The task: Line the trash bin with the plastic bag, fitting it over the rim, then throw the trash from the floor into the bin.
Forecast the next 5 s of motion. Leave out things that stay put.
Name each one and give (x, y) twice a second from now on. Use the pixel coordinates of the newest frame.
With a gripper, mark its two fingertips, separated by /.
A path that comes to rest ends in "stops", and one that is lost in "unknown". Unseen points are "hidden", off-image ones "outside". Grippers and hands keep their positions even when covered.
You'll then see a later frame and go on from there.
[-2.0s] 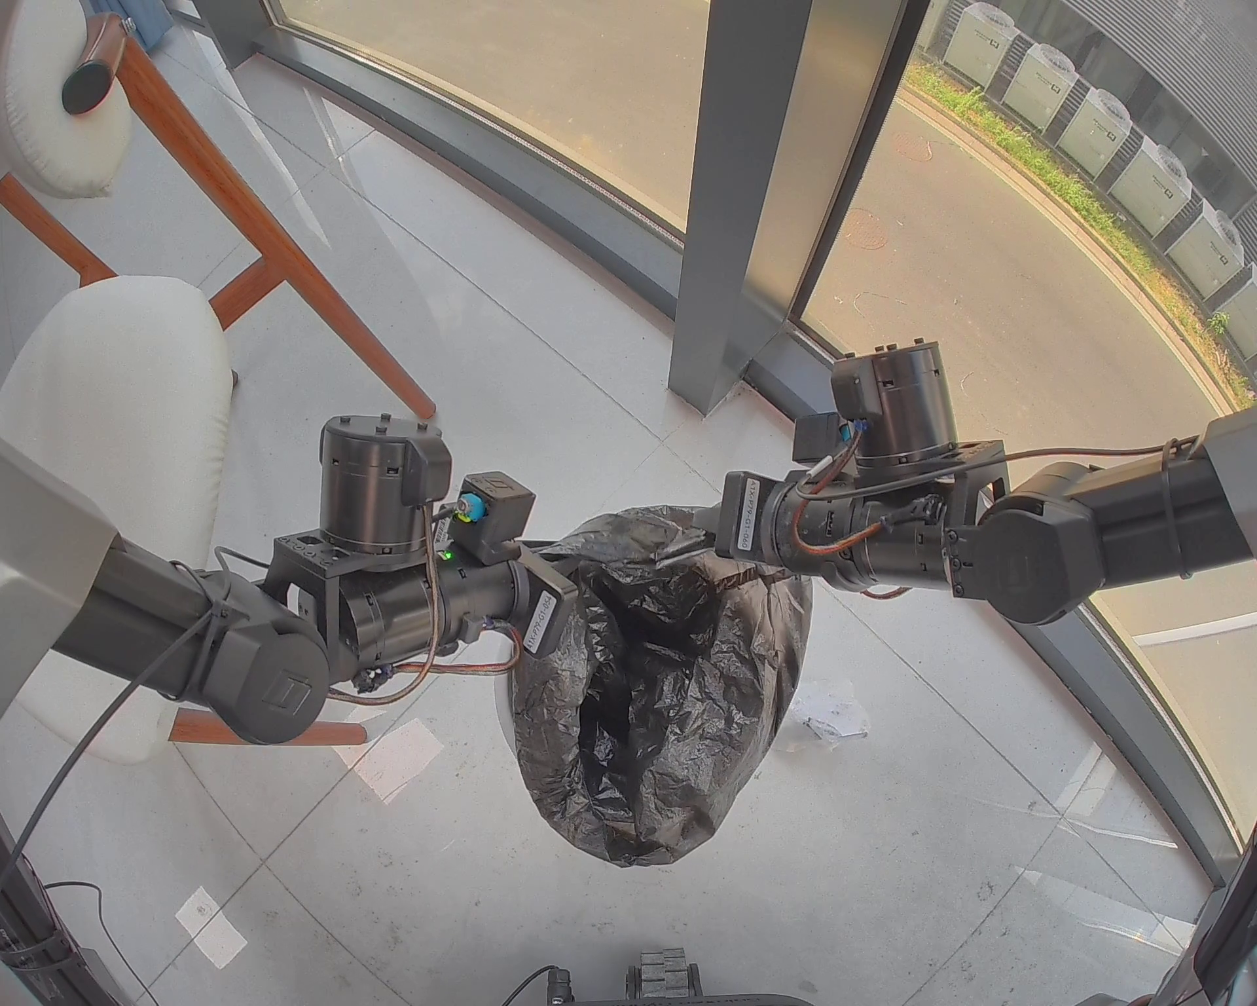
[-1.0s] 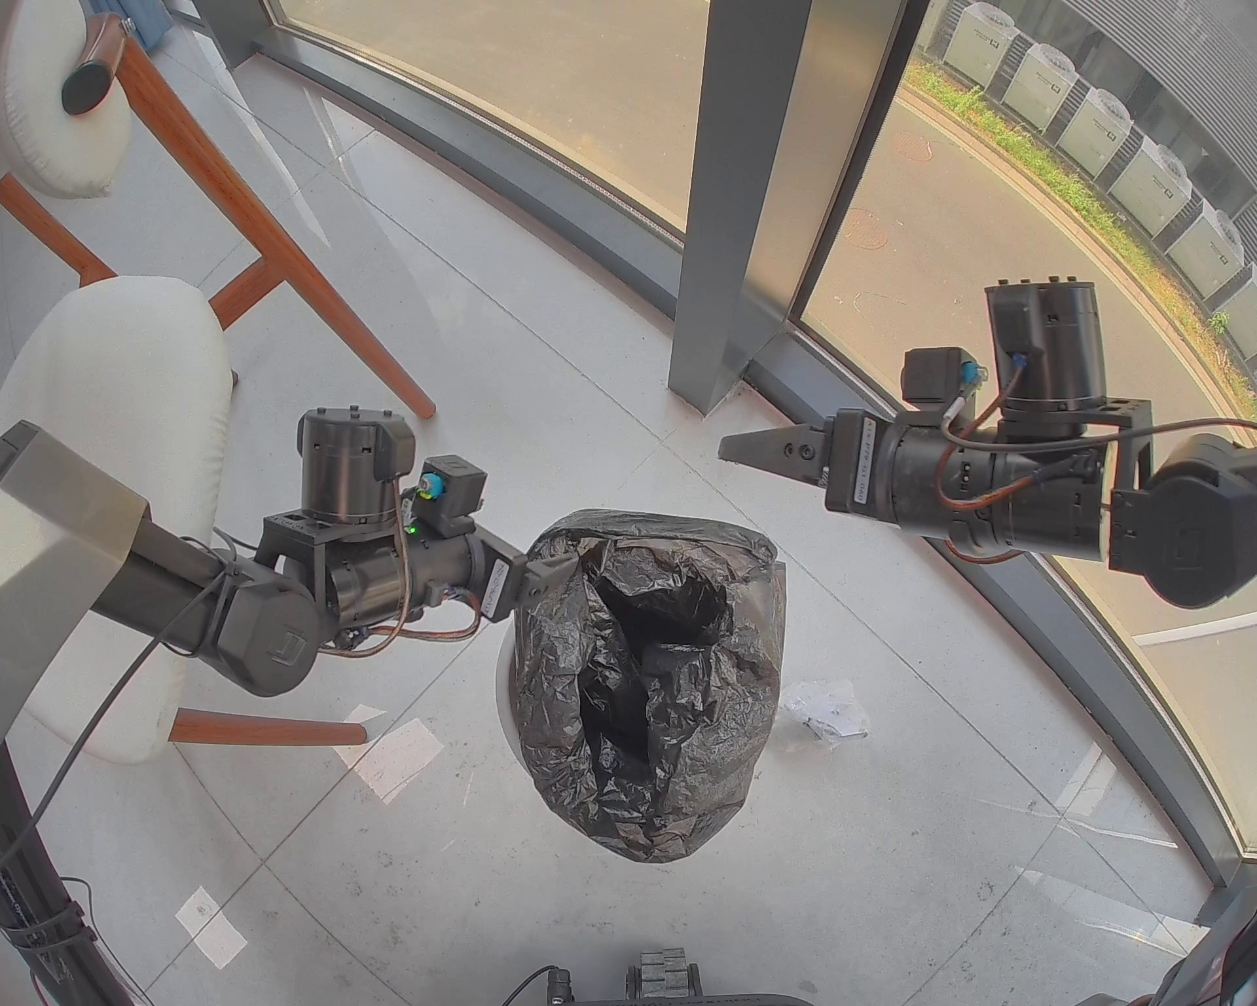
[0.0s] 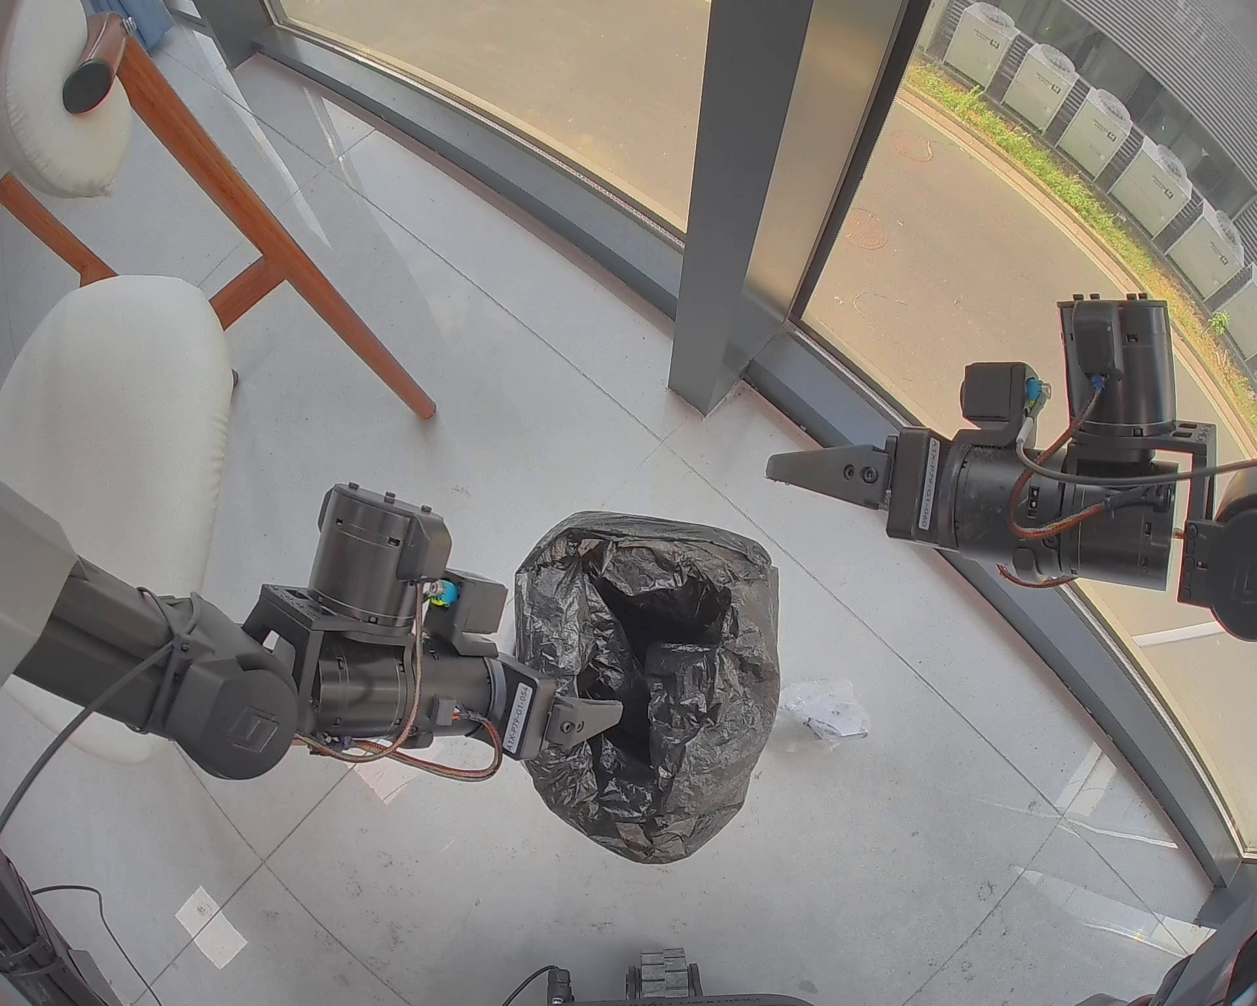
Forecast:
black plastic bag: (648, 680) (648, 680) (627, 688) (617, 686) (615, 687) (615, 688) (615, 688) (615, 688) (615, 654) (614, 592) (613, 560)
crumpled white paper: (827, 709) (827, 709) (827, 709) (827, 709) (827, 709) (827, 709) (827, 709) (827, 709) (826, 684) (823, 639) (821, 615)
robot's left gripper: (515, 667)/(615, 713) (547, 668)/(615, 695) (484, 692)/(489, 693) (407, 647)/(487, 674) (358, 740)/(451, 785) (337, 705)/(426, 734) (359, 757)/(452, 787) (431, 665)/(544, 726) (350, 605)/(455, 654) (342, 615)/(447, 671) (340, 627)/(446, 685)
robot's right gripper: (774, 474)/(867, 501) (778, 470)/(870, 496) (775, 437)/(865, 468) (776, 478)/(866, 503) (868, 571)/(948, 588) (884, 581)/(962, 597) (926, 656)/(1004, 650) (905, 701)/(982, 694) (852, 674)/(929, 671) (817, 633)/(892, 632) (811, 616)/(884, 645)

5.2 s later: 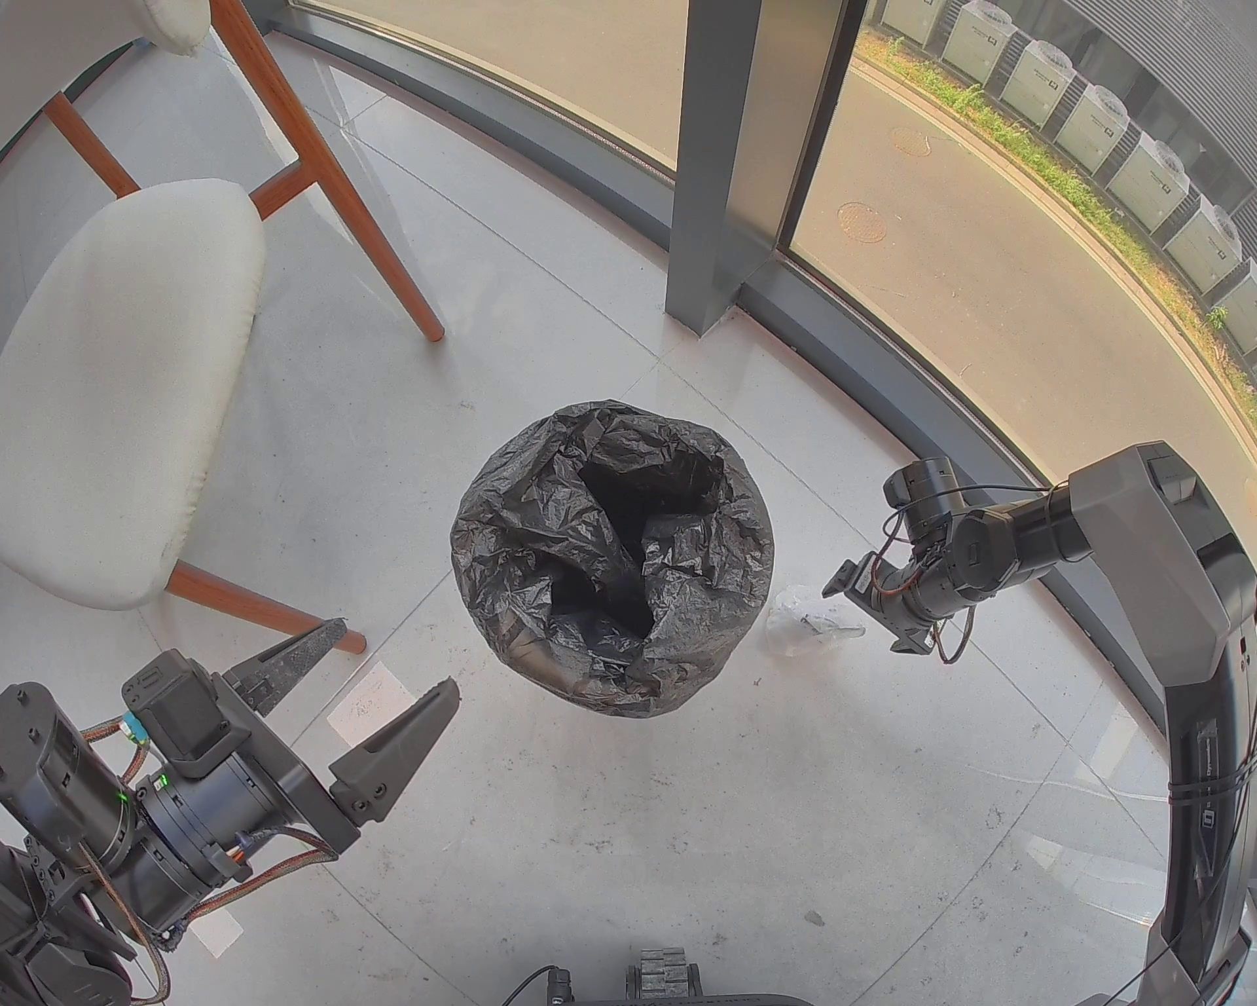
crumpled white paper: (821, 613) (821, 613) (830, 543) (839, 472) (813, 439) (736, 460) (658, 481) (633, 510) (644, 544) stops
robot's left gripper: (343, 632)/(450, 690) (355, 643)/(463, 706) (361, 651)/(469, 714) (362, 655)/(469, 717) (313, 587)/(416, 620) (239, 514)/(334, 518) (219, 504)/(310, 502) (176, 373)/(261, 352) (78, 426)/(151, 399) (68, 584)/(136, 597) (71, 823)/(151, 867)
robot's right gripper: (829, 598)/(893, 647) (831, 598)/(873, 667) (795, 627)/(819, 667) (821, 589)/(826, 597) (846, 388)/(855, 400) (639, 470)/(653, 478) (626, 503)/(645, 509) (724, 342)/(834, 406) (1170, 378)/(1226, 457) (1227, 619)/outside (1174, 825)/(1241, 787)

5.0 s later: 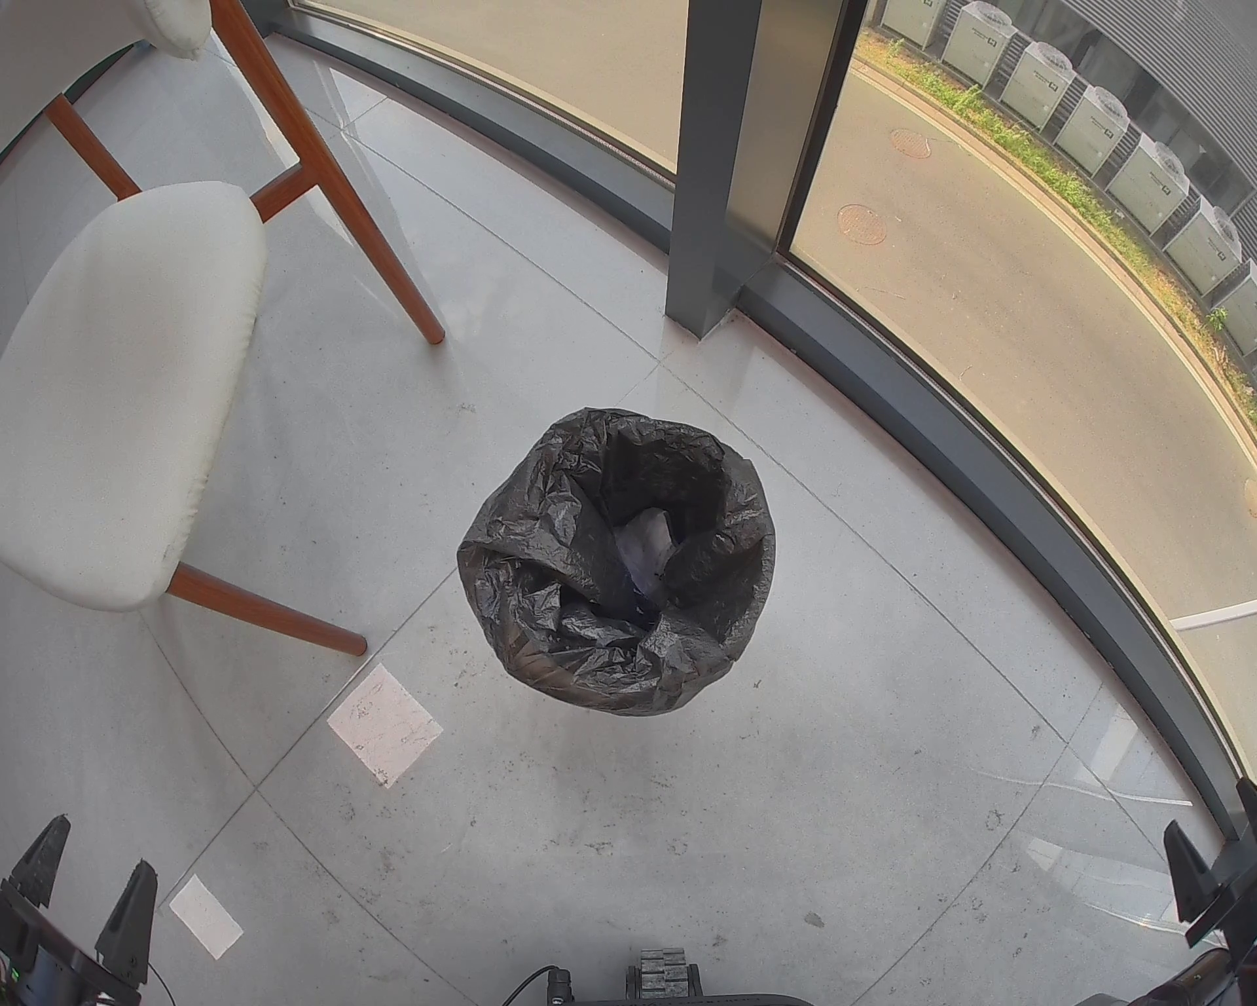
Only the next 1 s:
robot's left gripper: (71, 823)/(151, 867) (85, 851)/(180, 919) (74, 853)/(169, 908)

